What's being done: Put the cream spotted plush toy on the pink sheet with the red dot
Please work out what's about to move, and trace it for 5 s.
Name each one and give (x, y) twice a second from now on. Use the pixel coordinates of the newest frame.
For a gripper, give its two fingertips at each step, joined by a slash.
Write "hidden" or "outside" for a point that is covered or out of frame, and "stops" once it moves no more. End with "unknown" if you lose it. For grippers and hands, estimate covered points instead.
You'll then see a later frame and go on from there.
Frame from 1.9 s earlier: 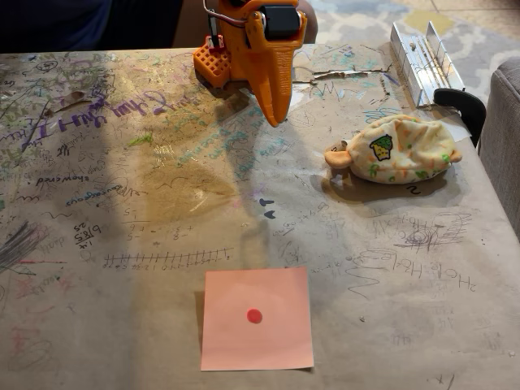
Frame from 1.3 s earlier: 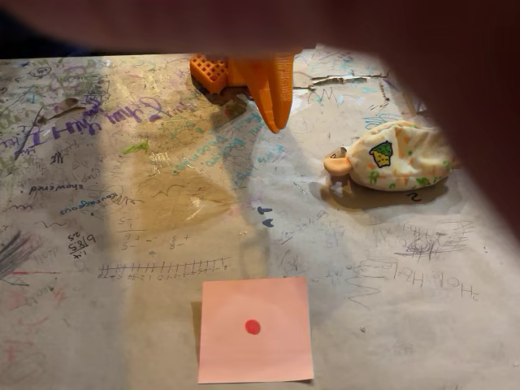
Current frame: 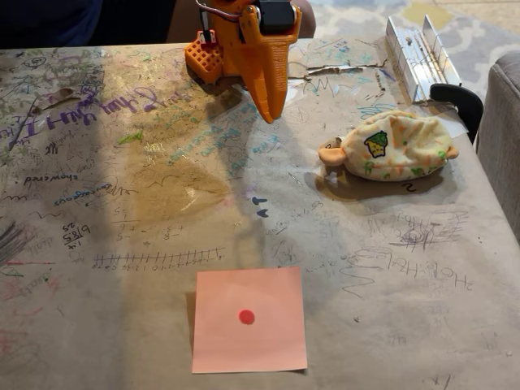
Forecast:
cream spotted plush toy: (393, 147) (393, 146) (393, 145) (393, 145) (393, 145) (389, 139) (385, 134) hidden (236, 154) (207, 252) (207, 251)
gripper: (281, 127)/(281, 127) (281, 127)/(281, 127) (281, 127)/(281, 127) (294, 132)/(319, 139) (384, 110)/(428, 118) (350, 139)/(391, 164) (372, 116)/(374, 117) outside outside (251, 108)/(276, 122) (280, 112)/(302, 117)

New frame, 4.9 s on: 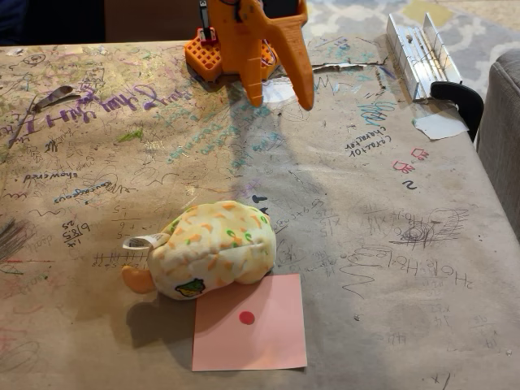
gripper: (268, 116)/(296, 125) (313, 46)/(313, 46) (326, 48)/(326, 48) (324, 107)/(324, 107) (278, 126)/(278, 126) (267, 133)/(267, 133) stops

